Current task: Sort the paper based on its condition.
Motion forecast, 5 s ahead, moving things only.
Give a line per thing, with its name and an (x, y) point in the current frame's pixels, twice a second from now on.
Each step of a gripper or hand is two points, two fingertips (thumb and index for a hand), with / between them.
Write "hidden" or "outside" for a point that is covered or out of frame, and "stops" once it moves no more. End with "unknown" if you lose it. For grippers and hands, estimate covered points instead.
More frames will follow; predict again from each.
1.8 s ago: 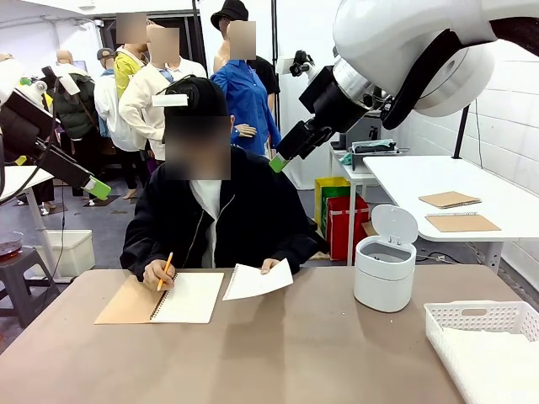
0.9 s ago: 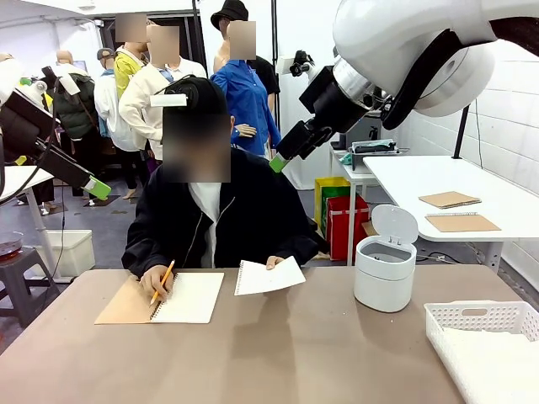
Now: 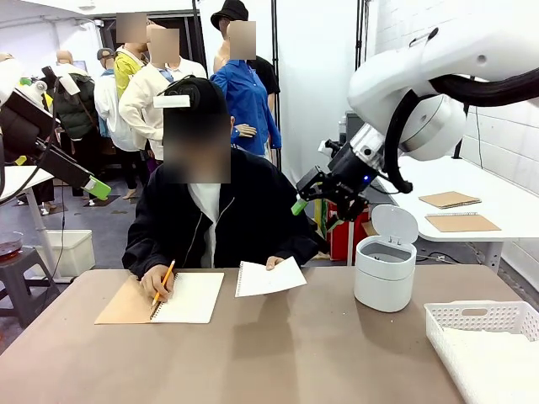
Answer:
white sheet of paper with sketch: (269, 278) (269, 278) (270, 278) (270, 278) (271, 278) (271, 278) (270, 277) (268, 277) (267, 276) (270, 279) (292, 281)
orange pencil: (163, 284) (163, 284) (163, 284) (163, 284) (163, 284) (163, 284) (163, 284) (163, 284) (165, 282) (174, 274) (178, 275)
hand on the left: (170, 287)/(167, 295) (170, 287)/(167, 295) (170, 287)/(167, 295) (170, 287)/(167, 295) (170, 287)/(167, 295) (170, 287)/(167, 295) (170, 287)/(167, 295) (170, 287)/(167, 295) (172, 285)/(169, 293) (179, 277)/(178, 286) (184, 279)/(183, 286)
hand on the right: (269, 268)/(276, 274) (269, 269)/(276, 274) (269, 269)/(277, 274) (269, 269)/(277, 274) (269, 269)/(277, 274) (269, 269)/(277, 274) (269, 269)/(277, 274) (269, 269)/(277, 274) (269, 269)/(277, 275) (267, 268)/(274, 275) (260, 270)/(259, 275)
robot's right gripper: (324, 231)/(293, 214) (311, 242)/(283, 218) (318, 252)/(291, 226) (324, 277)/(299, 249) (305, 283)/(283, 252) (296, 286)/(277, 253) (294, 285)/(276, 254) (286, 278)/(279, 265) (282, 273)/(282, 272) (281, 274)/(281, 273) (284, 258)/(284, 258)

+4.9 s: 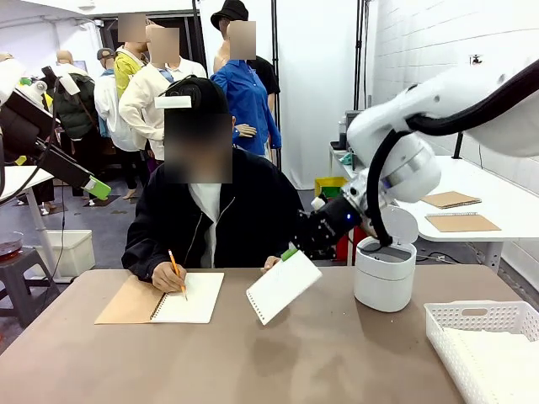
white sheet of paper with sketch: (284, 285) (323, 263) (362, 240) (417, 228) (475, 235) (496, 249) (494, 262) (494, 281) (496, 311) (497, 337) (494, 343)
hand on the right: (265, 268)/(264, 274) (241, 276)/(239, 283) (217, 283)/(215, 292) (205, 296)/(201, 307) (204, 304)/(199, 314) stops
robot's right gripper: (283, 264)/(283, 264) (299, 237)/(299, 237) (350, 216)/(350, 216) (414, 202)/(413, 202) (476, 214)/(476, 214) (472, 214)/(472, 214) (476, 225)/(475, 225) (493, 259)/(493, 259) (494, 297)/(494, 297) (493, 314)/(492, 314) (487, 323)/(487, 323)

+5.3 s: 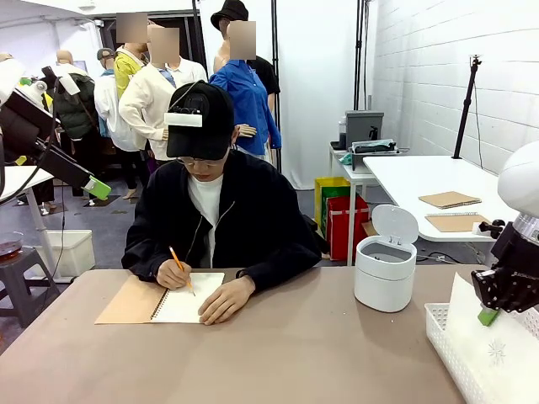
white sheet of paper with sketch: (494, 345) (502, 354) (504, 380) stops
orange pencil: (182, 271) (176, 271) (177, 270) (173, 269) (173, 270) (171, 268) (170, 269) (173, 268) stops
hand on the left: (189, 276)/(187, 282) (182, 275)/(179, 282) (183, 274)/(182, 280) (179, 274)/(177, 281) (180, 274)/(178, 281) (177, 273)/(175, 280) (177, 273)/(175, 281) (179, 272)/(177, 279) stops
robot's right gripper: (490, 325)/(485, 324) (531, 321)/(498, 317) outside/(511, 296) outside/(514, 286) outside/(505, 286) (445, 234)/(417, 251) (347, 194)/(329, 210) (319, 165)/(296, 174) (330, 159)/(303, 169) (334, 157)/(306, 168) (328, 152)/(300, 162)

